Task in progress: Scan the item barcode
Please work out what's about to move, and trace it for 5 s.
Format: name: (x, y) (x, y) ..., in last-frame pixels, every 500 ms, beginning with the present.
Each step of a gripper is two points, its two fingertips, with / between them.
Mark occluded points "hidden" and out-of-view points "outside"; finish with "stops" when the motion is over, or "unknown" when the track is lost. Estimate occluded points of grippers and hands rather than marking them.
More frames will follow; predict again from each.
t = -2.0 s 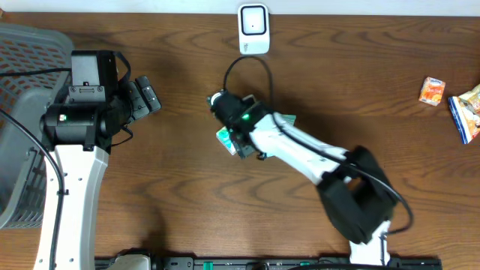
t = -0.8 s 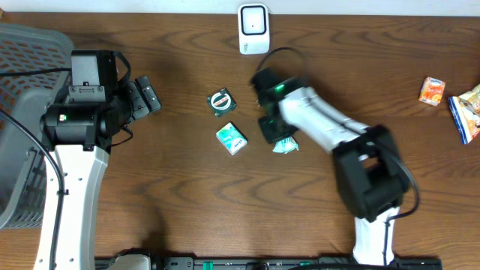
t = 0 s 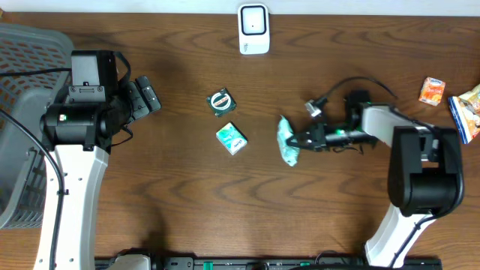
pale mint-green wipes packet: (287, 141) (317, 138) (321, 139) (324, 140) (316, 131) (299, 106) (276, 85) (262, 72) hidden (319, 124) (319, 124)
right gripper: (287, 140)/(287, 144) (319, 139)/(319, 142) (326, 139)/(338, 146) (326, 141)/(339, 148) (315, 134)/(316, 137) (299, 113)/(301, 116) (280, 93)/(282, 96) (286, 95)/(289, 99) (309, 117)/(312, 126) (281, 129)/(279, 149) (285, 115)/(291, 130)

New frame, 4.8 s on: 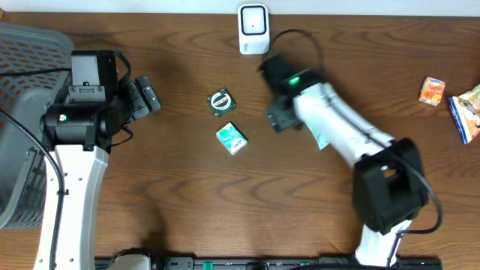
pale mint-green wipes packet: (319, 124) (319, 124) (309, 107) (282, 44) (264, 11) (279, 19) (331, 36) (411, 74) (409, 95) stops
right gripper: (273, 112)/(281, 129) (304, 121)/(307, 131) (307, 110)/(309, 116) (280, 46)/(281, 50) (258, 17)/(259, 21) (275, 27)/(276, 31) (329, 40)/(331, 45) (402, 67)/(413, 72) (366, 75)/(392, 83) (295, 84)/(316, 97) (229, 118)/(233, 135)

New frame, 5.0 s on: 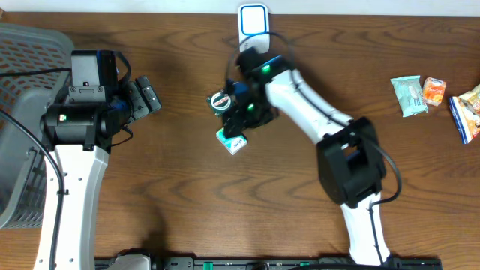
small teal and white tissue pack: (232, 138) (232, 138) hidden hidden (253, 116) (287, 126) (293, 128) (295, 128) (285, 128) (277, 103) (272, 99)
right gripper: (224, 120)/(227, 137) (220, 136)/(231, 151) (226, 135)/(234, 149) (230, 136)/(238, 147) (249, 118)/(252, 127) (288, 127)/(293, 133) (293, 128)/(302, 132) (293, 126)/(305, 130) (286, 127)/(290, 130) (277, 104)/(279, 107) (272, 99)/(274, 102)

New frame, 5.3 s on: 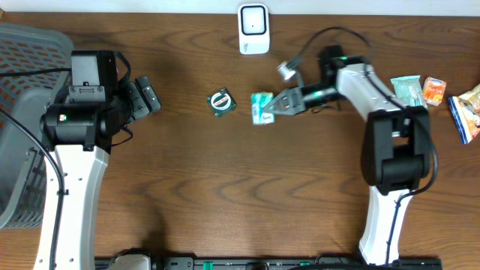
small teal and white tissue pack: (263, 108) (271, 70) hidden hidden hidden (392, 77) stops
right gripper: (263, 107)/(265, 111) (268, 59)/(272, 69) (252, 13)/(256, 22) (252, 14)/(257, 22) (315, 25)/(319, 36) (377, 70)/(382, 79) (277, 73)/(289, 83) (207, 89)/(220, 100) (211, 98)/(221, 114) (236, 95)/(247, 114) (204, 78)/(213, 96)

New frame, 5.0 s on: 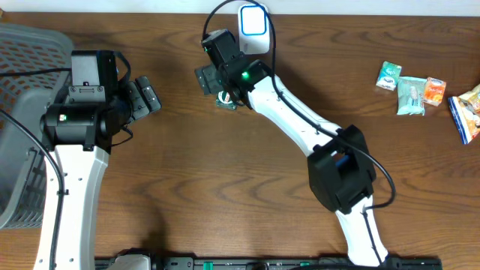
dark green square box with round white label: (228, 97) hidden hidden hidden (253, 96) (253, 96) (254, 96) (258, 83) (263, 61) (262, 56) (260, 66)
right gripper: (202, 77)/(210, 94) (223, 93)/(227, 109) (238, 95)/(243, 112) (243, 90)/(249, 108) (244, 85)/(251, 101) (244, 90)/(253, 106) (247, 92)/(255, 108) (252, 82)/(258, 94) (261, 64)/(263, 71) (261, 60)/(263, 65) (258, 66)/(262, 72)

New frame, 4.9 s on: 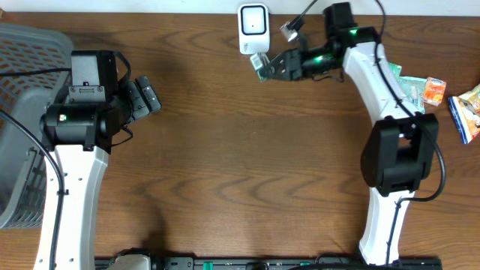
dark green square box with round white label: (260, 66) hidden hidden hidden hidden hidden hidden hidden hidden (451, 93) (451, 93)
right gripper: (258, 70)/(262, 75) (259, 49)/(265, 60) (236, 9)/(243, 15) (276, 16)/(282, 24) (316, 23)/(321, 32) (343, 37)/(347, 50) (350, 63)/(353, 81) (357, 89)/(359, 112) (362, 117)/(364, 142) (364, 146)/(368, 171) (361, 154)/(365, 180)

